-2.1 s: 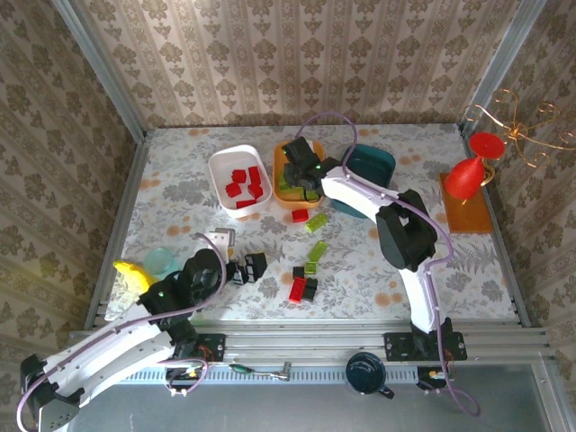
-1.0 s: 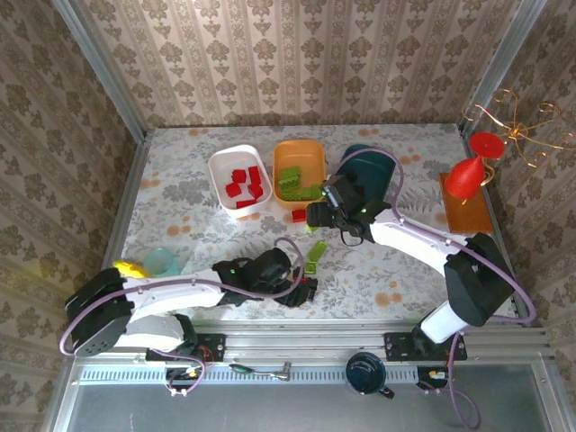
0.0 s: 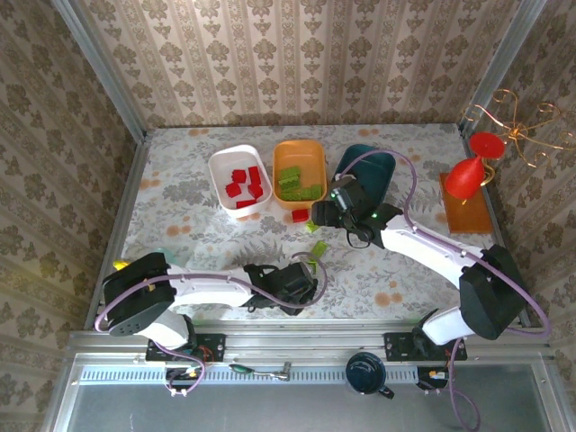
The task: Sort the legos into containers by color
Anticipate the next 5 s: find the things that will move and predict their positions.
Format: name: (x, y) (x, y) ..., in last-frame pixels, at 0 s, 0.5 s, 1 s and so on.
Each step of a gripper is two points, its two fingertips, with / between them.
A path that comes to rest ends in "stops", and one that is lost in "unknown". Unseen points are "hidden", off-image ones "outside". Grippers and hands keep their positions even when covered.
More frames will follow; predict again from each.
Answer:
long red lego brick: hidden hidden (257, 237) (244, 183) (246, 191) stops
robot's left gripper: (285, 289)/(301, 300) (285, 289)/(293, 295) (250, 243)/(260, 245) (238, 191)/(247, 190) (234, 182)/(253, 180) (246, 184)/(277, 186) (247, 245)/(276, 250) (243, 250)/(272, 253) (242, 253)/(271, 256) (242, 254)/(271, 257) (247, 256)/(276, 260)
robot's right gripper: (319, 210)/(344, 209) (320, 212)/(346, 211) (324, 214)/(350, 214) (329, 221)/(354, 222) (331, 228)/(357, 229) (324, 234)/(349, 233) (303, 274)/(327, 267) (302, 284)/(323, 277) (308, 282)/(320, 278) (323, 257)/(334, 255) (352, 182)/(361, 185)

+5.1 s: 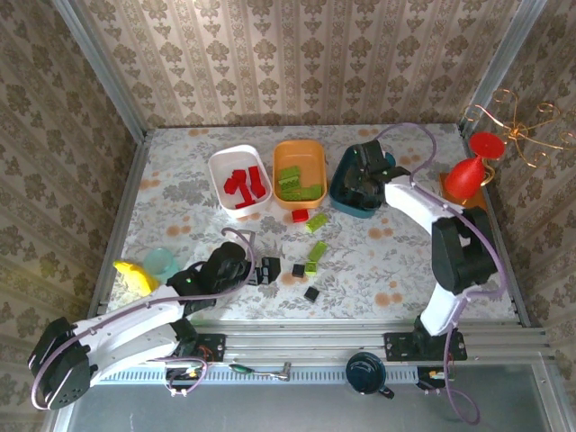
black lego brick: (311, 294) (311, 294) (311, 294) hidden hidden hidden hidden hidden (357, 192) (357, 192) hidden
robot's left gripper: (248, 257)/(276, 261) (255, 262)/(284, 268) (290, 279)/(313, 294) (304, 287)/(319, 301) (306, 289)/(314, 296) (323, 214)/(331, 218) (346, 183)/(357, 186) (332, 178)/(357, 182) (288, 218)/(314, 228) (241, 245)/(269, 252) (235, 251)/(264, 257)
robot's right gripper: (352, 179)/(362, 182) (345, 176)/(367, 182) (344, 206)/(368, 210) (350, 212)/(375, 218) (354, 214)/(379, 220) (363, 220)/(388, 227) (369, 226)/(394, 234) (365, 226)/(389, 234) (323, 247)/(347, 246) (285, 263)/(304, 253) (286, 270)/(301, 259)

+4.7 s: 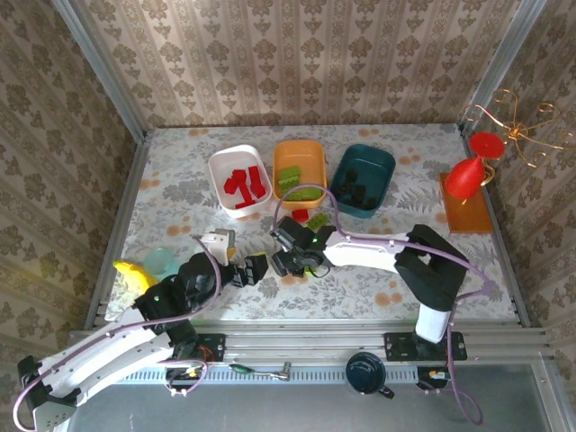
black lego brick: (298, 271) hidden hidden hidden hidden hidden hidden (350, 191) stops
robot's left gripper: (236, 248)/(264, 254) (235, 253)/(264, 259) (235, 254)/(265, 260) (237, 255)/(266, 261) (241, 256)/(270, 262) (245, 258)/(274, 265) (276, 262)/(301, 273) (307, 267)/(325, 279) (312, 272)/(321, 279) (301, 272)/(309, 278) (280, 217)/(289, 219)
robot's right gripper: (280, 264)/(296, 253) (288, 274)/(303, 263) (294, 272)/(303, 265) (336, 200)/(346, 200) (351, 176)/(361, 179) (336, 172)/(360, 178) (336, 221)/(361, 224) (345, 225)/(371, 229) (346, 225)/(373, 229) (348, 230)/(374, 234) (344, 236)/(370, 240)

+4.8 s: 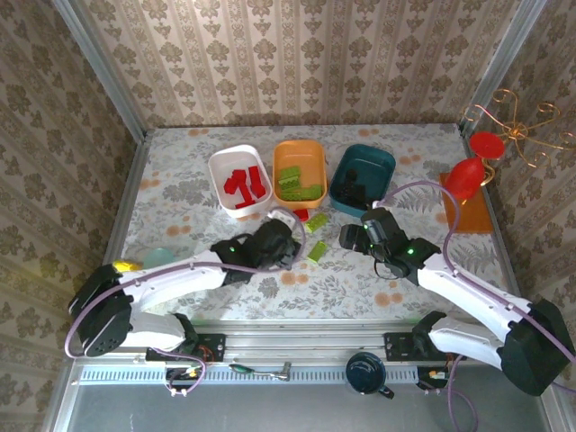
long green lego brick: (317, 251) (317, 251) (317, 251) (317, 251) (317, 251) hidden hidden hidden (301, 193) stops
robot's left gripper: (287, 242)/(296, 246) (290, 178)/(298, 179) (294, 175)/(311, 176) (286, 172)/(315, 177) (257, 223)/(286, 229) (249, 238)/(278, 242) (248, 238)/(277, 243) (246, 242)/(275, 247) (242, 244)/(271, 249) stops
robot's right gripper: (347, 232)/(373, 237) (342, 238)/(368, 242) (342, 242)/(368, 245) (337, 246)/(363, 248) (308, 247)/(334, 247) (308, 250)/(330, 250) (322, 251)/(330, 251) (305, 192)/(314, 192) (294, 202)/(321, 198) (307, 237)/(334, 231) (301, 227)/(326, 219)

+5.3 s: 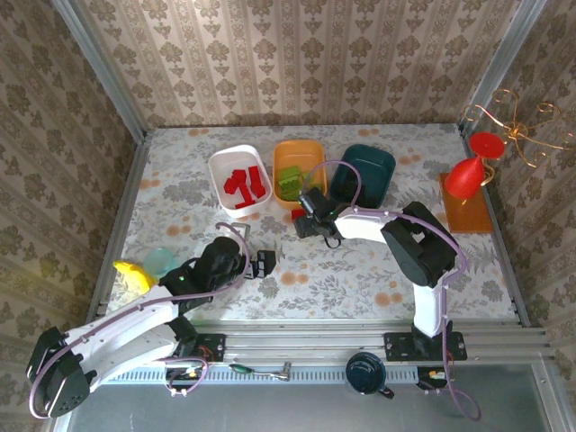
small red lego brick: (300, 215) (300, 215) (300, 215) (300, 215) (300, 215) hidden hidden (268, 205) hidden hidden (252, 186)
robot's left gripper: (241, 248)/(271, 252) (241, 248)/(270, 253) (236, 248)/(266, 251) (235, 247)/(265, 250) (230, 242)/(260, 245) (228, 244)/(259, 247) (227, 245)/(258, 248) (214, 246)/(246, 247) (205, 244)/(238, 245) (204, 230)/(238, 230) (172, 211)/(205, 207)
robot's right gripper: (303, 226)/(322, 219) (319, 234)/(327, 232) (294, 190)/(303, 188) (283, 176)/(310, 171) (291, 222)/(319, 216) (287, 222)/(312, 218) (294, 220)/(307, 218) (266, 213)/(279, 209) (238, 182)/(264, 176) (288, 206)/(319, 200) (339, 211)/(373, 211)

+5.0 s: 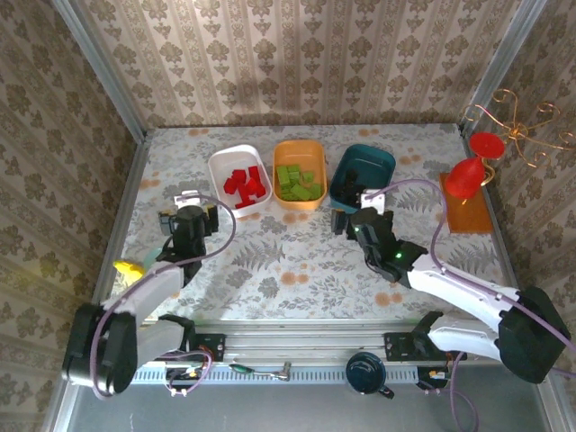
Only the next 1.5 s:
robot's right gripper: (340, 210)/(374, 211) (383, 200)/(418, 203) (389, 208)/(422, 209) (390, 201)/(421, 203)

